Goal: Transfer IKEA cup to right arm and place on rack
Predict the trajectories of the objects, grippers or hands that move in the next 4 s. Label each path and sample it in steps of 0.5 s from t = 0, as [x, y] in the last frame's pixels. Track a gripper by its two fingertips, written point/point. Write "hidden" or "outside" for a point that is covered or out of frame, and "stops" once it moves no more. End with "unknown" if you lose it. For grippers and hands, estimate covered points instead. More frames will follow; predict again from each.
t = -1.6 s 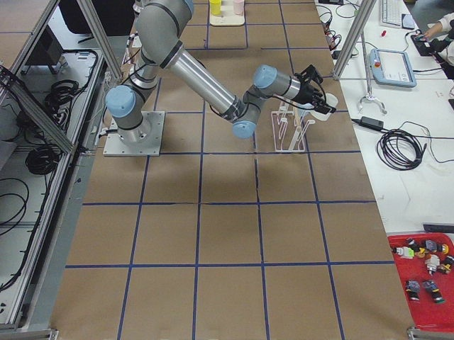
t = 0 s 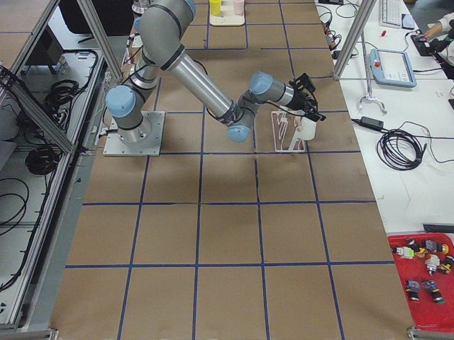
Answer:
robot's right gripper: [319, 105]/[326, 119] [324, 83]/[333, 96] [307, 66]/[315, 79] [272, 57]/[274, 71] [241, 49]/[241, 62] [236, 40]/[235, 53] [235, 38]/[234, 51] stops

